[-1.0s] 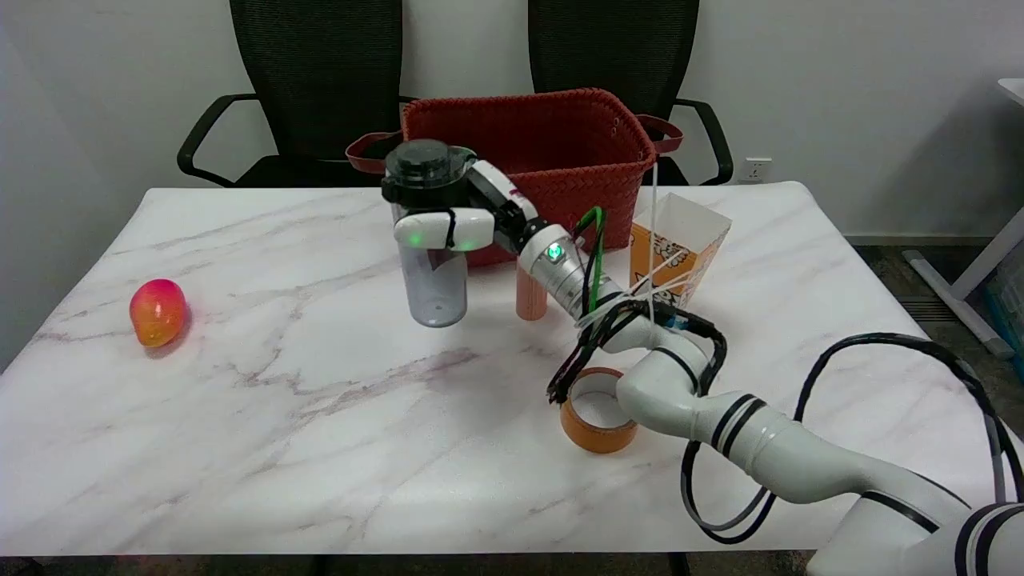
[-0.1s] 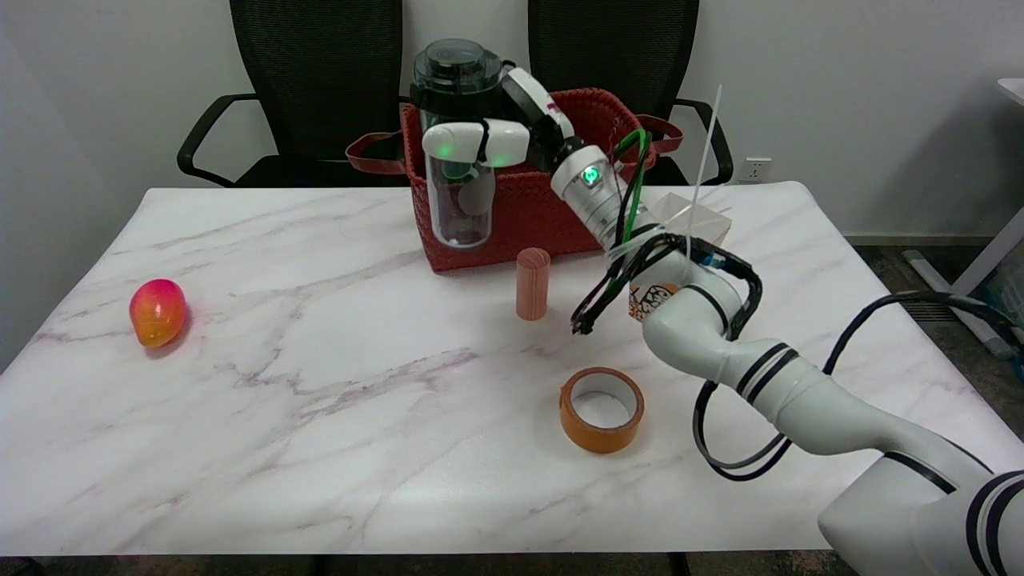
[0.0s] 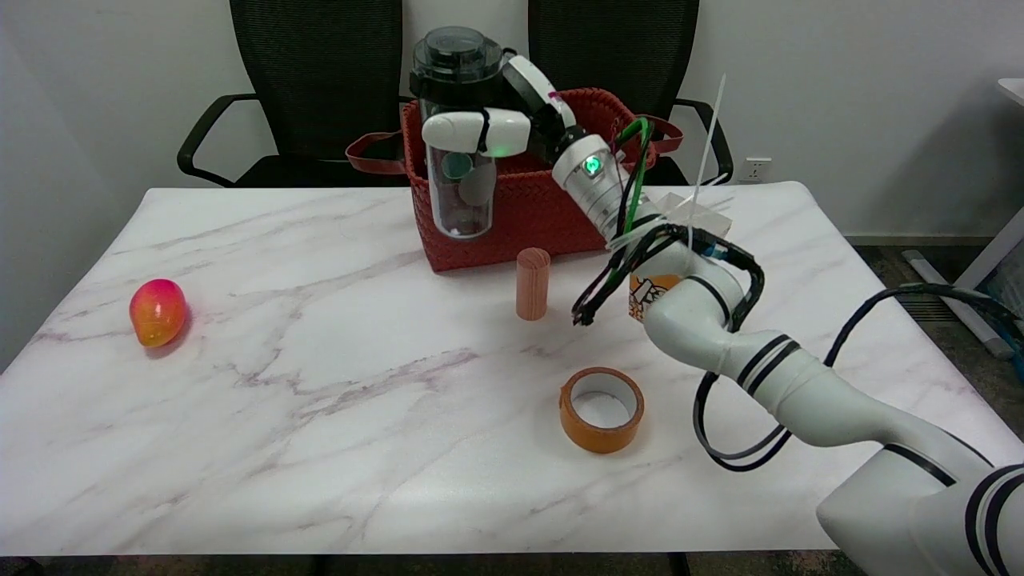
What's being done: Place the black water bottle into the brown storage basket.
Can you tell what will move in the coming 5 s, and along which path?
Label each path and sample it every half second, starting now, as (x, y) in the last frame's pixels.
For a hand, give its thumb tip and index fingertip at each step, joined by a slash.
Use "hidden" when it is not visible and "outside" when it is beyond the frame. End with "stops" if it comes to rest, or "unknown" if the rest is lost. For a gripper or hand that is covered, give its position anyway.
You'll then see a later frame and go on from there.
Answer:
clear water bottle with black lid: (459, 133) (466, 90) (476, 64) (479, 55) (475, 63) (470, 74) (462, 92) (467, 106) (485, 110) (485, 123) (471, 142)
white five-fingered robot hand: (424, 131)/(445, 75) (428, 90)/(449, 32) (429, 63)/(452, 6) (420, 55)/(445, 2) (410, 71)/(436, 13) (400, 89)/(427, 26) (391, 111)/(417, 45) (395, 125)/(422, 59) (414, 125)/(442, 62) (419, 138)/(445, 77) (412, 157)/(439, 87)

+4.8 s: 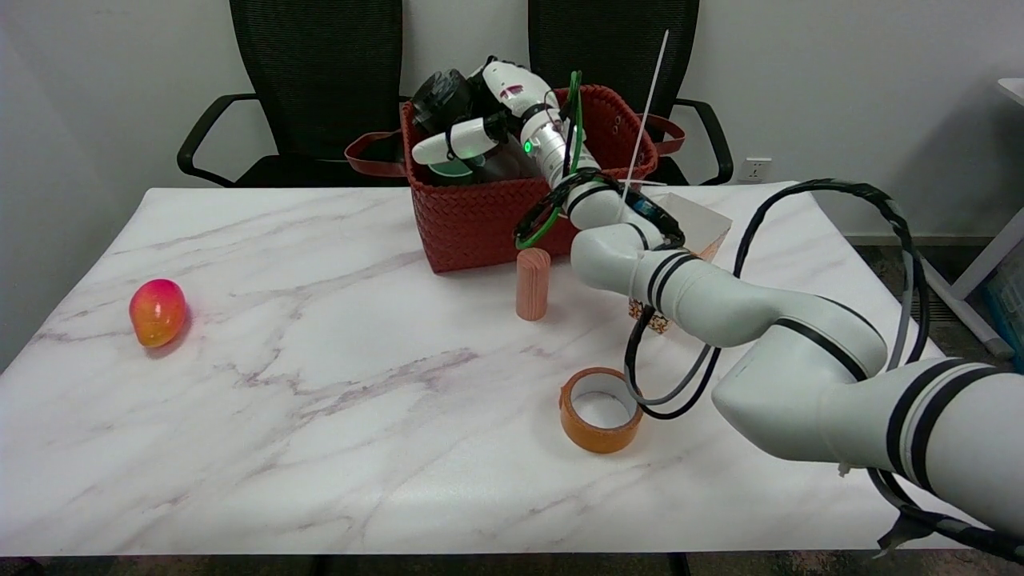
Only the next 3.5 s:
clear water bottle with black lid: (478, 138) (459, 149) (450, 144) stops
white five-fingered robot hand: (414, 154)/(438, 91) (408, 162)/(440, 82) (397, 165)/(446, 67) (418, 128)/(470, 30) (452, 90)/(510, 0) (537, 45)/(615, 0) (636, 26)/(734, 0) (715, 35)/(812, 0)

